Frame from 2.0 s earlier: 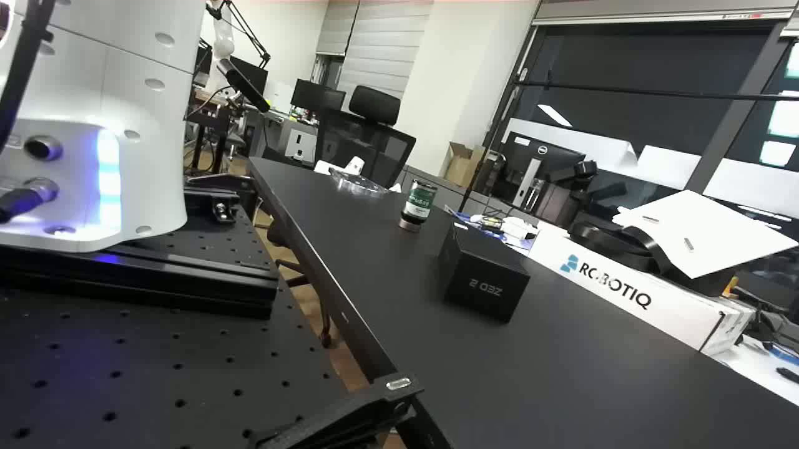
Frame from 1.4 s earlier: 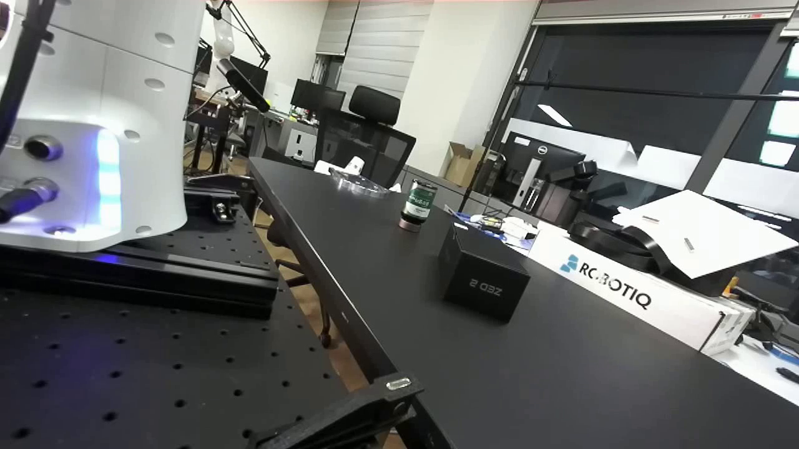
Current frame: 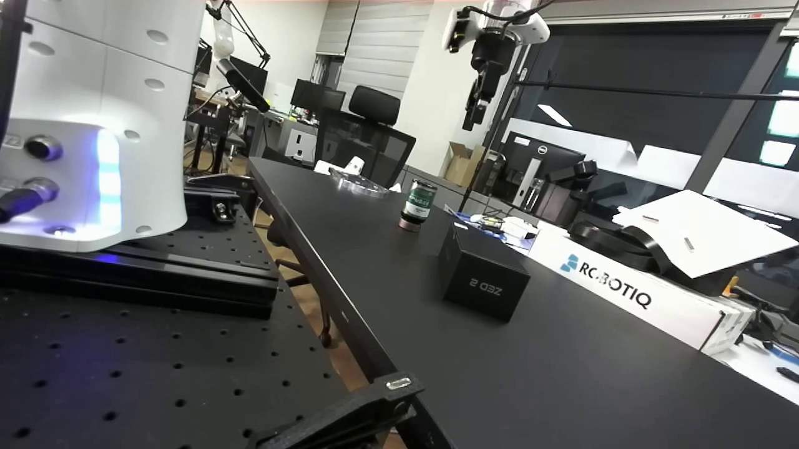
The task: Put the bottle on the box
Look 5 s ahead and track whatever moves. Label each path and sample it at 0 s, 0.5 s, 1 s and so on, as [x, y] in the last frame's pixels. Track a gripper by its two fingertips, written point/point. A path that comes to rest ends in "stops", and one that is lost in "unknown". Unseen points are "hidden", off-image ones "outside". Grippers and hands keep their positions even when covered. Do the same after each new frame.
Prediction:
gripper: [476, 124]/[468, 130] [442, 136]/[444, 138] [432, 157]/[436, 157] [434, 159]/[438, 159] [437, 174]/[441, 171] [433, 187]/[438, 184] [427, 187]/[432, 186] [427, 186]/[431, 186] [434, 191]/[438, 191] [432, 199]/[437, 198] [430, 200]/[435, 198]

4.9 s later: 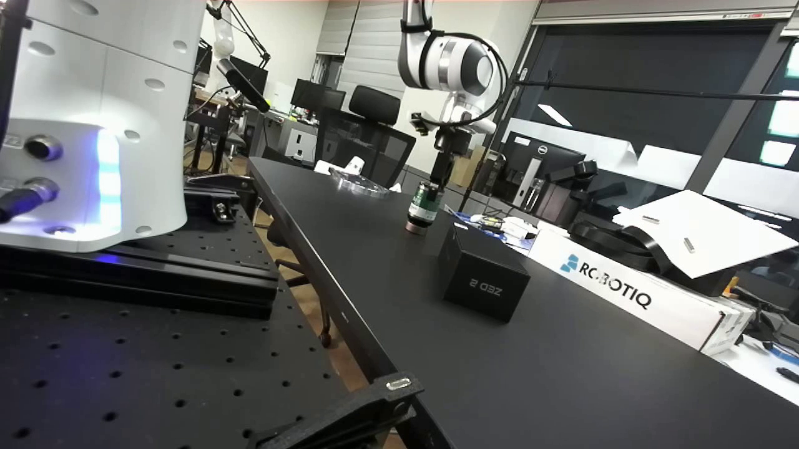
green bottle with label: [424, 210] [424, 209] [422, 200] [429, 161] [452, 149] [483, 160] [484, 177] [482, 191] [482, 202] stops
gripper: [432, 200]/[436, 199] [427, 199]/[433, 198] [425, 192]/[429, 190] [433, 153]/[435, 151] [453, 140]/[456, 138] [493, 147]/[497, 148] [488, 167]/[493, 170] [489, 181]/[495, 182] [487, 191]/[494, 189] [488, 185]/[496, 183] [511, 130]/[517, 127]

